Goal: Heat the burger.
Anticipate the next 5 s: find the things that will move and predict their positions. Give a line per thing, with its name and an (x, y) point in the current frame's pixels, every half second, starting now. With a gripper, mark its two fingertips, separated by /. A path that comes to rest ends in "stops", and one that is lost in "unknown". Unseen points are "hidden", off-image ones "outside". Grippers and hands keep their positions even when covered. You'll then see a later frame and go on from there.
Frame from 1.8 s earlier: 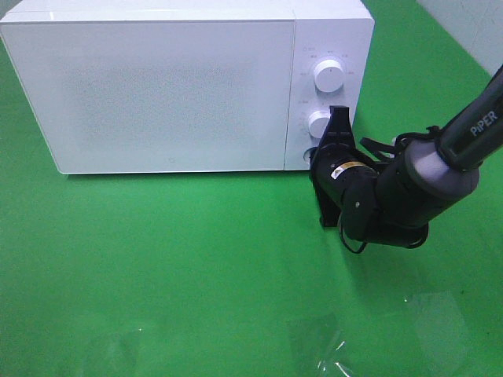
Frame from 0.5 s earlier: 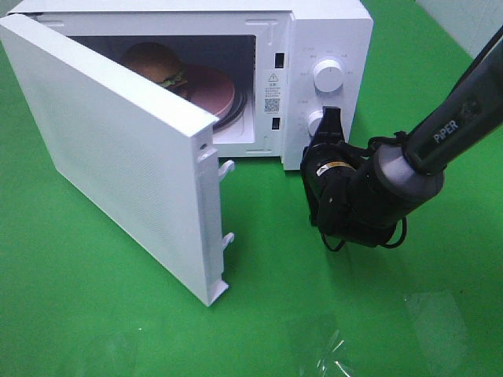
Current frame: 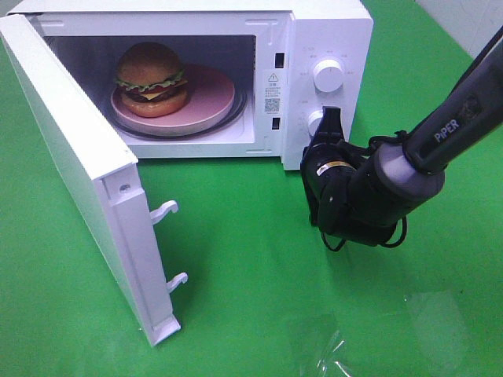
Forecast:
right gripper: (314, 152)/(314, 157) (314, 154)/(314, 159) (308, 172)/(310, 177) (308, 193)/(307, 197) (317, 208)/(313, 211) (362, 195)/(358, 200) (368, 167)/(367, 173) (339, 144)/(338, 176) (286, 108)/(288, 166) (249, 98)/(254, 160) (217, 96)/(224, 156)

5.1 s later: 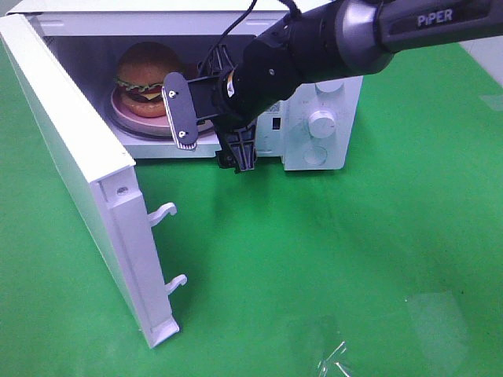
pink plate: (174, 100) (174, 100) (174, 100) (175, 99) (179, 100) (183, 105) (186, 111) (188, 116) (187, 117) (190, 122) (217, 139)
burger: (152, 80) (152, 80) (152, 80) (154, 79) (158, 79) (163, 83) (163, 91) (163, 98) (159, 98) (160, 103) (186, 117)
right gripper: (211, 96)/(218, 156) (194, 96)/(200, 155) (189, 101)/(194, 158) (187, 112)/(190, 145) (189, 123)/(190, 131) (196, 129)/(197, 136) (204, 134)/(206, 141) (212, 138)/(214, 145) (219, 138)/(221, 145) (230, 142)/(232, 150) (262, 158)/(265, 165)

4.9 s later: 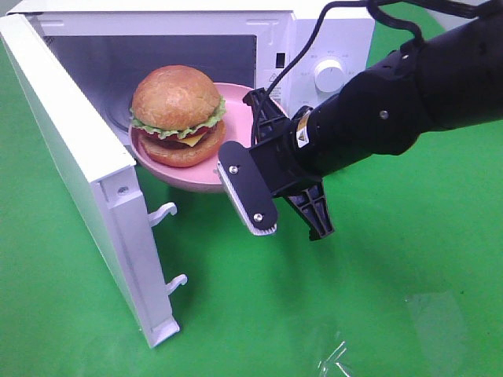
pink plate: (209, 137) (248, 147) (333, 142) (418, 137) (501, 132) hidden hidden (501, 279) (501, 276) stops
burger: (178, 117) (219, 119) (314, 113) (408, 108) (501, 102) hidden hidden hidden hidden hidden hidden
right gripper: (253, 156)/(255, 163) (300, 166)/(303, 173) outside outside outside outside (501, 253)/(501, 260) (499, 262)/(497, 269) (492, 262)/(482, 278) (491, 244)/(462, 281) (501, 224)/(481, 259)

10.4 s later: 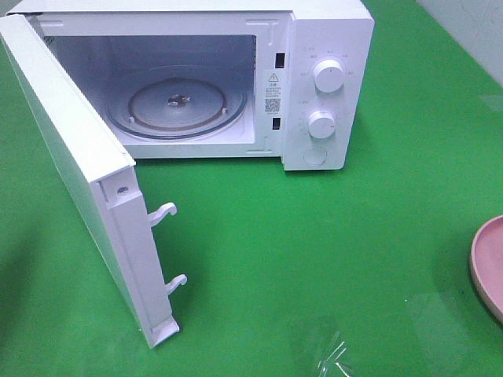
white microwave door: (81, 167) (81, 167) (93, 162) (120, 142) (156, 113) (160, 98) stops
left gripper: outside outside (68, 145)/(72, 150) (97, 125)/(102, 129) (147, 91)/(152, 95) (196, 75)/(200, 78) (207, 92)/(212, 95) (212, 135)/(220, 139) (176, 195)/(186, 200) (123, 211)/(133, 217) outside

